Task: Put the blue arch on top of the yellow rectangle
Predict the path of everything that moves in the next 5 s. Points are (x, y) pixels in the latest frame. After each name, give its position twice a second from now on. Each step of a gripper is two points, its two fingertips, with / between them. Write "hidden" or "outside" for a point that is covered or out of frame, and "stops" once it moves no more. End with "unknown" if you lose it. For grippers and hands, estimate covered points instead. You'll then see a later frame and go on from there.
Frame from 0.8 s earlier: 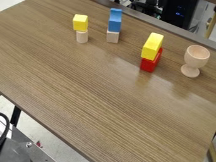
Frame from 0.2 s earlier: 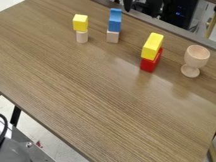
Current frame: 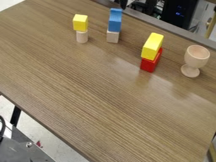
blue arch block: (115, 20) (115, 20) (115, 20) (115, 20) (116, 20) (117, 18) (120, 9) (133, 11) (143, 25) (149, 34) (153, 35)
black robot gripper: (124, 9)/(149, 15) (113, 6)/(136, 10) (108, 11)/(131, 15) (107, 17)/(128, 20) (109, 20)/(125, 24) (110, 18)/(125, 21) (112, 10)/(129, 12) (125, 12)/(143, 15) (135, 26)/(154, 29) (142, 35)/(159, 39) (145, 36)/(163, 41)

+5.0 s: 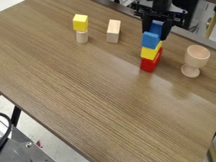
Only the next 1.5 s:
black robot gripper: (145, 36)/(163, 41) (145, 36)/(164, 41) (143, 36)/(169, 43) (142, 35)/(168, 42)

